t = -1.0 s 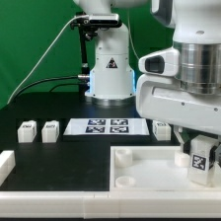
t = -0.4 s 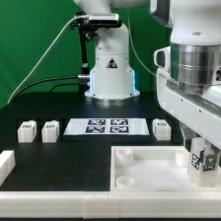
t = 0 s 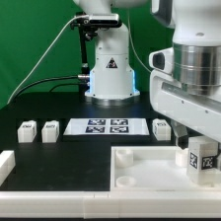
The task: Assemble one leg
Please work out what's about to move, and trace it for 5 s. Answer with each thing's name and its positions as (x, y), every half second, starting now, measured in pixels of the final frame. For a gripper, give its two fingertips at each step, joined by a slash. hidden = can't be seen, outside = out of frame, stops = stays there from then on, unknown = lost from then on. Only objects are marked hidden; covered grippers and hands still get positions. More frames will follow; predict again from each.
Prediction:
gripper: (189, 149)/(214, 164) (186, 154)/outside (186, 156)/outside (193, 155)/(219, 153) (197, 155)/(216, 154) (193, 153)/(214, 158) (191, 152)/(206, 161) (187, 149)/(212, 165) (184, 153)/outside (187, 159)/outside (189, 160)/outside

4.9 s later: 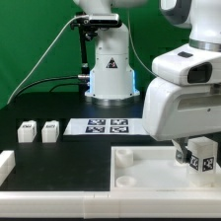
gripper: (188, 160)/outside (197, 159)/(213, 156) (197, 157)/(217, 158) (194, 155)/(213, 162) (194, 154)/(205, 163) (190, 149)/(211, 168) (186, 150)/outside (184, 155)/outside (187, 153)/(219, 152) (196, 153)/(215, 153) (198, 150)/(218, 156)

